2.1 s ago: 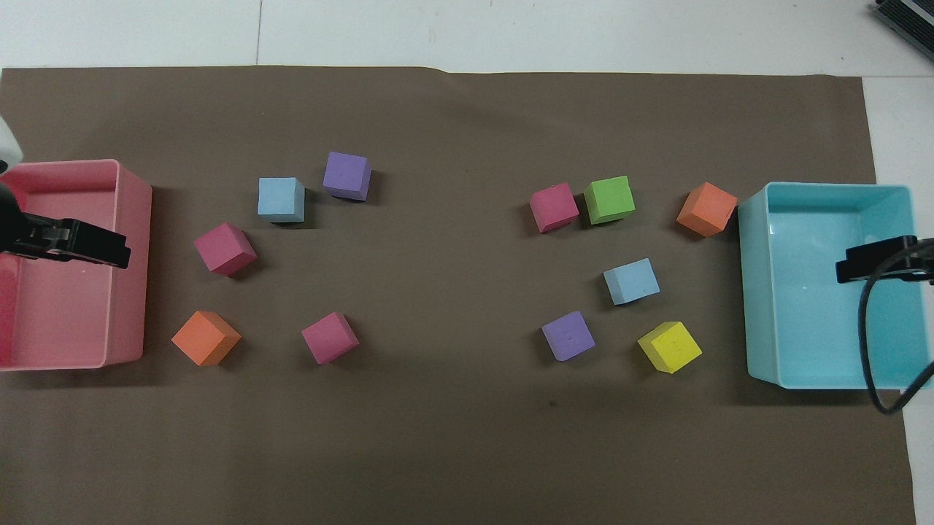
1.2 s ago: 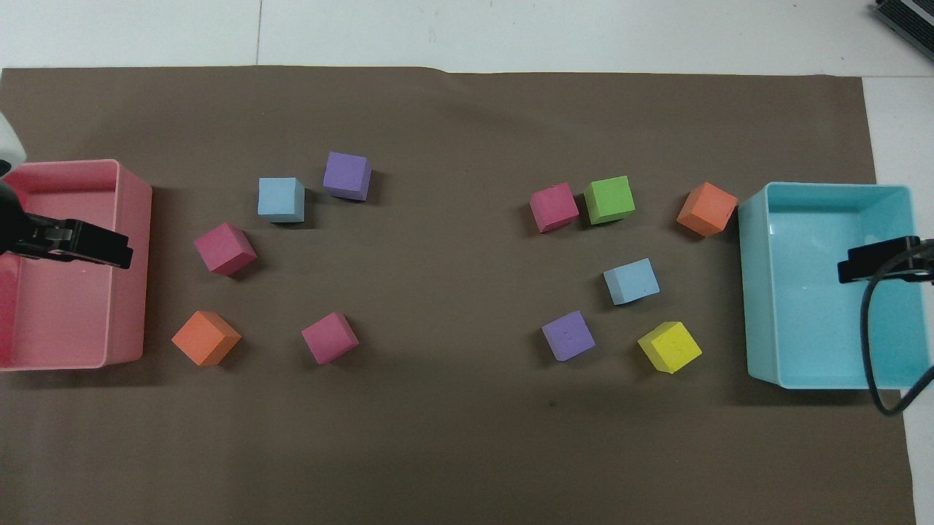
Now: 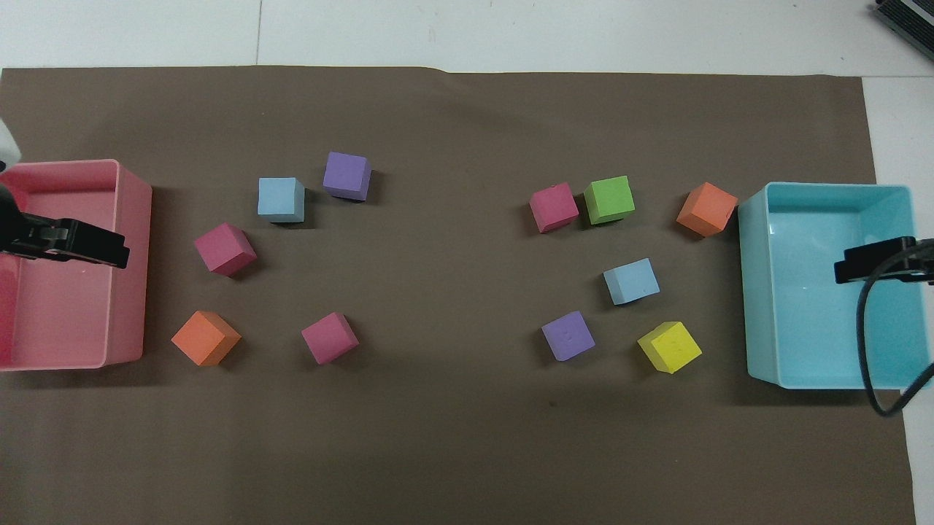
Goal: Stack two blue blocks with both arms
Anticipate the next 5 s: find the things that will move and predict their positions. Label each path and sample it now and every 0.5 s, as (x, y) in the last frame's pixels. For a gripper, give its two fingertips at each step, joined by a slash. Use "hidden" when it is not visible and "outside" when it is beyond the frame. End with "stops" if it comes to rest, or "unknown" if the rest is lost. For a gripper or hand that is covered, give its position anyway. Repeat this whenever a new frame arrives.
robot's right gripper: (929, 274)/(843, 272) (929, 274)/(843, 272) (924, 273)/(838, 273) (931, 279)/(843, 278) (918, 267)/(831, 268) (891, 265)/(808, 267) (810, 243)/(736, 251) (710, 219)/(653, 236) (659, 246)/(612, 271) (649, 255)/(606, 281) (651, 263)/(610, 288)

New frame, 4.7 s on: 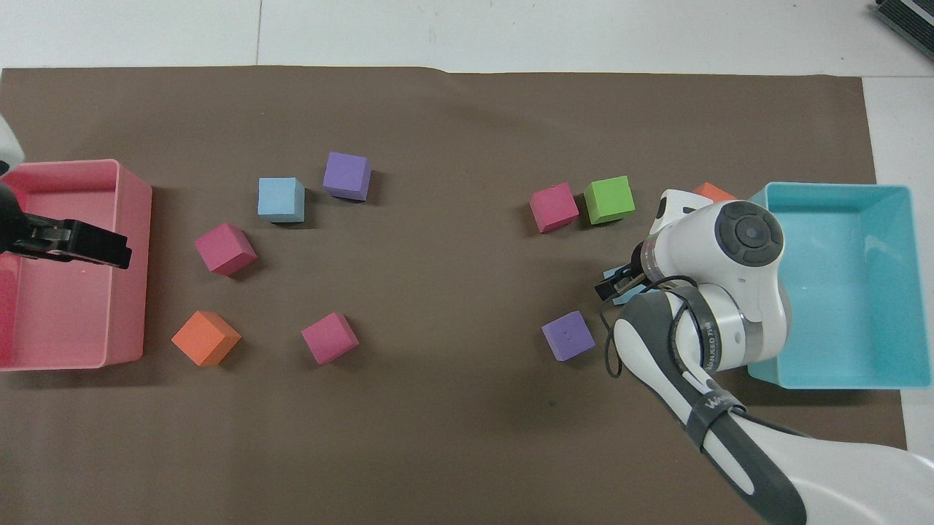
light blue block: (630, 281) (630, 281) (630, 281) (634, 269) (639, 257) (645, 244) (592, 253) (515, 268) hidden hidden hidden
robot's right gripper: (648, 257)/(606, 284) (652, 264)/(610, 290) (650, 267)/(609, 292) (644, 270)/(616, 287) (653, 247)/(621, 260) (670, 238)/(633, 247) (613, 249)/(575, 257) (537, 261)/(501, 271) (489, 265)/(454, 273) (466, 269)/(432, 275) (463, 272)/(429, 279)

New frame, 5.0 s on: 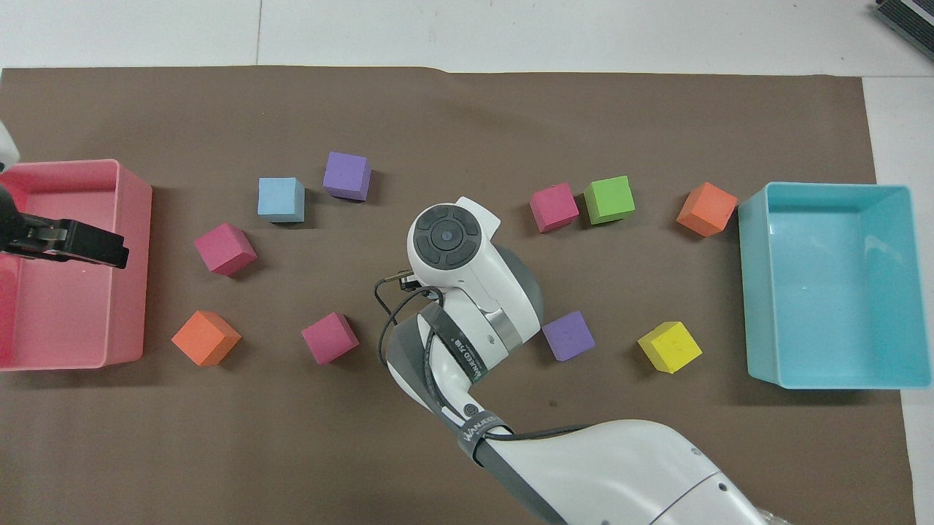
robot's left gripper: (118, 253)/(32, 245) (118, 247)/(31, 239) (117, 236)/(31, 228) (121, 229)/(34, 221) (146, 211)/(65, 201) (188, 181)/(116, 172) (253, 166)/(190, 160) (283, 161)/(225, 156) (285, 162)/(229, 158) (294, 178)/(242, 175) (300, 194)/(249, 191)
robot's right gripper: (463, 273)/(429, 280) (464, 278)/(431, 285) (472, 271)/(422, 282) (494, 251)/(439, 261) (532, 232)/(480, 237) (525, 243)/(494, 244) (498, 263)/(498, 263) (494, 274)/(493, 274) (493, 275)/(493, 275) stops

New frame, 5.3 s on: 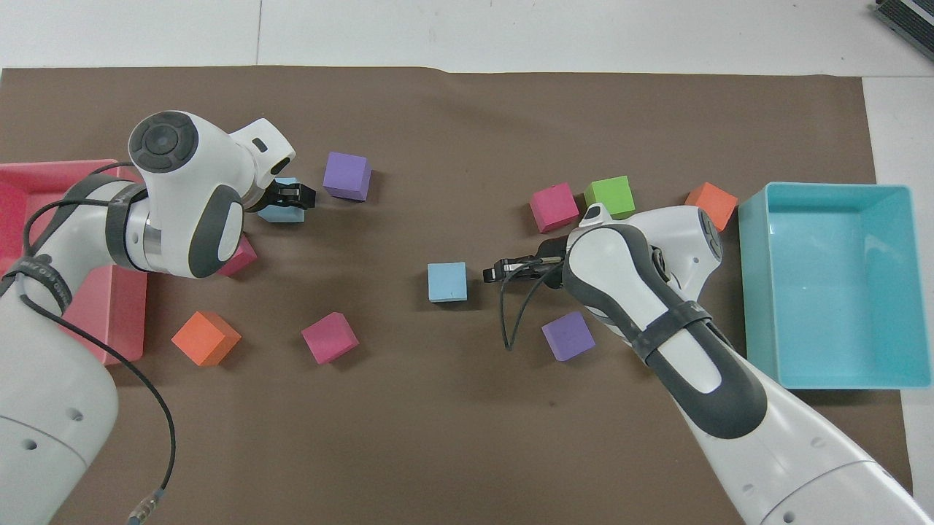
light blue block: (280, 200) (280, 200) (277, 201) (266, 196) (252, 195) (339, 224) (423, 254) hidden hidden hidden hidden
robot's left gripper: (301, 199)/(250, 196) (303, 200)/(253, 196) (295, 201)/(264, 199) (281, 195)/(248, 194) (270, 195)/(234, 194) (365, 222)/(330, 222) (437, 259)/(402, 260) (461, 275)/(427, 276) stops

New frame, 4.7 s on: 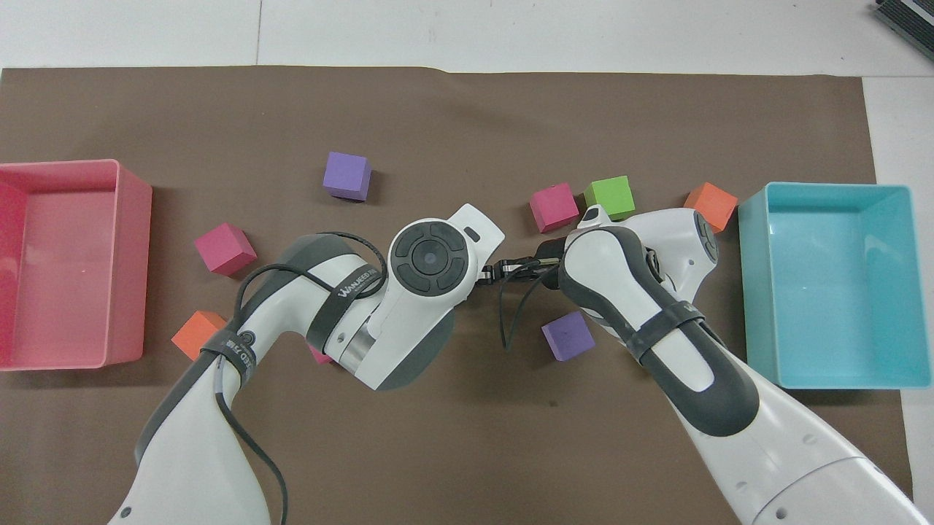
robot's left gripper: (460, 277)/(427, 279) (463, 277)/(430, 279) (463, 279)/(430, 280) (471, 278)/(422, 281) (471, 273)/(416, 277) (425, 268)/(363, 271) (310, 244)/(238, 241) (184, 227)/(102, 221) (119, 241)/(33, 235) (117, 254)/(31, 248) (111, 253)/(25, 248)
robot's right gripper: (487, 276)/(486, 276) (487, 276)/(486, 276) (487, 276)/(486, 276) (487, 276)/(486, 276) (487, 276)/(486, 276) (487, 271)/(486, 271) (521, 252)/(493, 254) (588, 227)/(544, 233) (664, 232)/(612, 230) (742, 237)/(685, 225) (833, 229)/(769, 212)

